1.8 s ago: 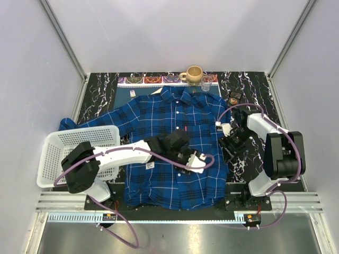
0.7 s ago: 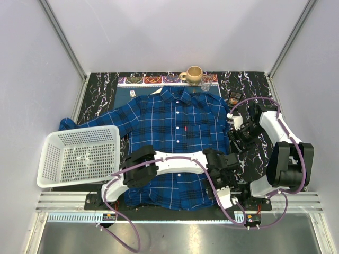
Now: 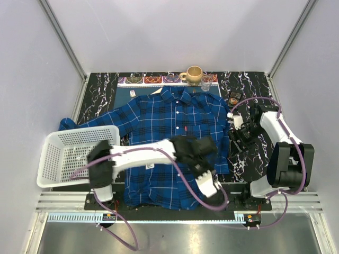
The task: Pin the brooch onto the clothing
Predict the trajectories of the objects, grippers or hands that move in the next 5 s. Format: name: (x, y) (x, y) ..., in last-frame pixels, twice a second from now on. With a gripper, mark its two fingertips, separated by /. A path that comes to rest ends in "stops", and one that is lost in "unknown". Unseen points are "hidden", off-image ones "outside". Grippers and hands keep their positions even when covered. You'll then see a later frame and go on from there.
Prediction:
left gripper: (204, 177)/(207, 176) (184, 160)/(187, 158) (175, 151)/(177, 150) (176, 152)/(178, 150) (192, 163)/(199, 163) (208, 175)/(221, 176) (178, 151)/(192, 142) (156, 136)/(168, 123) (152, 131)/(161, 119) (152, 127)/(161, 118) (152, 124)/(161, 117)
right gripper: (238, 152)/(245, 148) (229, 159)/(235, 155) (231, 160)/(234, 158) (263, 136)/(266, 134) (271, 129)/(277, 126) (279, 122)/(286, 119) (260, 110)/(266, 105) (241, 102)/(246, 98) (233, 101)/(238, 100) (234, 102)/(236, 98) (236, 102)/(235, 97)

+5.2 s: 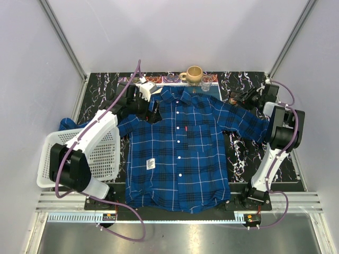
round brooch: (233, 101) (233, 101) (233, 101) (233, 100) (232, 99) (232, 99) (232, 100) (229, 98) (206, 95) (192, 104) (187, 107)
left gripper: (151, 123)/(160, 116) (152, 124)/(162, 118) (152, 123)/(162, 118) (152, 122)/(161, 117) (151, 122)/(161, 117) (151, 122)/(161, 117) (152, 122)/(161, 117) (155, 121)/(162, 113) (169, 120)/(166, 101) (181, 116)/(177, 102) (185, 114)/(182, 105)
right gripper: (236, 102)/(235, 97) (235, 104)/(236, 98) (235, 104)/(236, 98) (235, 103)/(235, 98) (235, 103)/(236, 98) (235, 102)/(236, 99) (235, 102)/(235, 100) (231, 100)/(231, 98) (210, 97)/(210, 95) (197, 105)/(197, 103) (192, 108)/(192, 105)

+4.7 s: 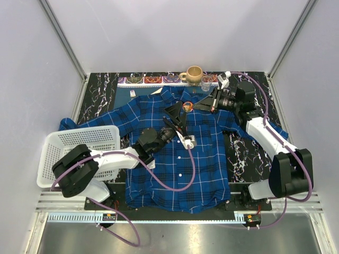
round brooch: (188, 106) (186, 108) (176, 126) (165, 155) (165, 168) hidden hidden hidden hidden hidden (173, 137)
left gripper: (185, 115)/(181, 102) (186, 113)/(183, 107) (180, 108)/(179, 105) (169, 111)/(168, 106) (153, 149)/(159, 144) (152, 169)/(163, 165) (160, 168)/(168, 163) (161, 168)/(168, 165) (162, 168)/(167, 165) (167, 154)/(169, 151) (172, 140)/(171, 136)
right gripper: (193, 107)/(193, 105) (191, 108)/(191, 106) (190, 104)/(191, 100) (188, 102)/(190, 96) (191, 122)/(194, 117) (197, 131)/(199, 127) (201, 131)/(202, 127) (202, 131)/(204, 127) (202, 131)/(204, 127) (194, 131)/(195, 127) (184, 133)/(183, 129)

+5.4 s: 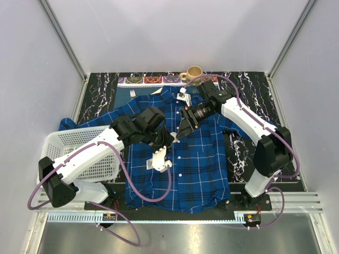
round brooch: (173, 137) (174, 144) (173, 159) (172, 161) hidden hidden hidden hidden hidden (181, 138) (181, 139)
left gripper: (172, 140)/(171, 136) (171, 143)/(172, 137) (169, 151)/(172, 145) (167, 163)/(173, 158) (167, 164)/(174, 161) (168, 165)/(174, 162) (169, 164)/(175, 161) (170, 162)/(175, 160) (174, 154)/(177, 151) (177, 145)/(180, 142) (179, 142)/(182, 138)
right gripper: (177, 138)/(177, 134) (175, 138)/(175, 134) (183, 135)/(183, 131) (198, 129)/(199, 125) (199, 130)/(200, 126) (200, 130)/(200, 126) (200, 130)/(200, 126) (199, 131)/(199, 126) (197, 137)/(198, 126) (195, 142)/(196, 126) (190, 145)/(192, 128)

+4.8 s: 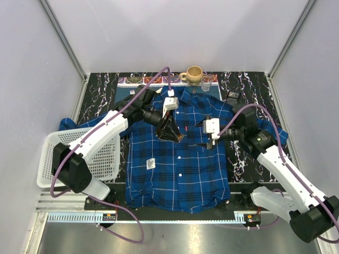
round brooch: (181, 138) (181, 141) (181, 128) (181, 115) (181, 102) (178, 101) (176, 101) (177, 102) (178, 104) stops
left gripper: (179, 141)/(182, 137) (180, 143)/(183, 140) (174, 132)/(175, 126) (169, 121)/(168, 112) (166, 109)/(163, 98) (170, 106)/(168, 97) (173, 103)/(172, 98) (174, 105)/(174, 101) (176, 107)/(175, 105) stops
right gripper: (194, 145)/(195, 125) (187, 144)/(188, 131) (186, 131)/(187, 122) (185, 118)/(186, 112) (184, 104)/(184, 102) (180, 103)/(180, 101) (178, 102)/(178, 100) (179, 104)/(179, 102) (180, 106)/(180, 104) (176, 107)/(178, 102) (175, 108)/(177, 104)

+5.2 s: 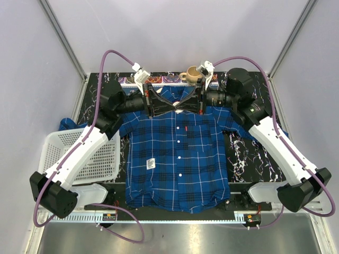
right gripper: (176, 108)/(176, 106) (178, 112)/(180, 106) (180, 117)/(185, 101) (178, 115)/(188, 94) (177, 110)/(191, 89) (179, 107)/(192, 86) (179, 120)/(193, 96) (177, 112)/(196, 85) (177, 110)/(193, 84) (178, 109)/(194, 84) (179, 109)/(196, 85)

